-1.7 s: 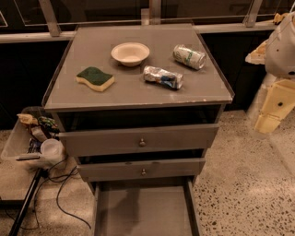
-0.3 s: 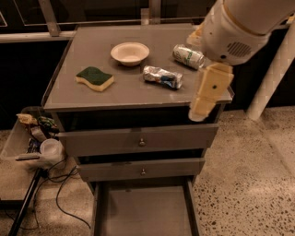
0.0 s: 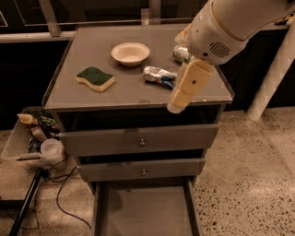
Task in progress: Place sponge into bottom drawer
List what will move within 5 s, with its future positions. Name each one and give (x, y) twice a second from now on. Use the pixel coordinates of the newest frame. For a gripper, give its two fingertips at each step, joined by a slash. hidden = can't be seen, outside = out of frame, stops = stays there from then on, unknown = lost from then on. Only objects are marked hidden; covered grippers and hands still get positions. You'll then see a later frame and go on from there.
robot gripper: (174, 111)/(173, 97) (164, 106)/(163, 92) (148, 102)/(147, 87) (131, 100)/(130, 85) (119, 102)/(118, 85) (106, 104)/(106, 86) (97, 101)/(98, 83) (91, 97)/(93, 78) (88, 94)/(91, 75) (87, 97)/(90, 77) (86, 100)/(89, 78)

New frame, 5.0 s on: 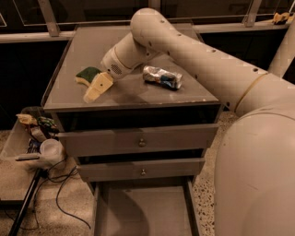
green and yellow sponge: (95, 79) (95, 79) (92, 82) (89, 86) (88, 87) (88, 85) (92, 81) (102, 75) (118, 78) (132, 90) (143, 119)
robot gripper: (86, 100)/(89, 78) (86, 102)/(90, 79) (86, 99)/(90, 81) (87, 95)/(90, 84) (88, 94)/(90, 85) (87, 93)/(90, 83) (92, 89)/(94, 79) (102, 84)/(104, 74) (117, 89)/(120, 75) (131, 102)/(136, 83) (141, 132)/(147, 109)

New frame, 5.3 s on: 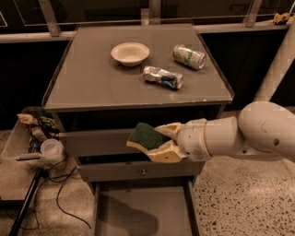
green and yellow sponge: (149, 141) (146, 143) (143, 157) (144, 172) (146, 185) (145, 187) (144, 190) (147, 194) (150, 201) (153, 206) (153, 207)
robot gripper: (147, 153)/(154, 130) (144, 156)/(151, 132) (141, 169)/(149, 147) (141, 183)/(150, 163) (143, 195)/(152, 176) (142, 198)/(151, 179) (141, 200)/(150, 182) (144, 204)/(153, 186) (147, 210)/(156, 193) (149, 214)/(158, 199) (149, 215)/(158, 200)

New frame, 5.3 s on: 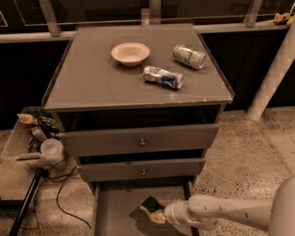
green and yellow sponge: (153, 208) (154, 206) (155, 201) (154, 201) (154, 201) (152, 203) (149, 208) (148, 211) (148, 213) stops
robot gripper: (149, 216)/(158, 201) (151, 214)/(159, 199) (152, 209)/(161, 195) (151, 209)/(160, 194) (151, 209)/(158, 193) (149, 212)/(156, 194) (147, 217)/(153, 199) (146, 221)/(152, 203) (147, 222)/(153, 205) (148, 222)/(154, 206) (148, 222)/(155, 206)

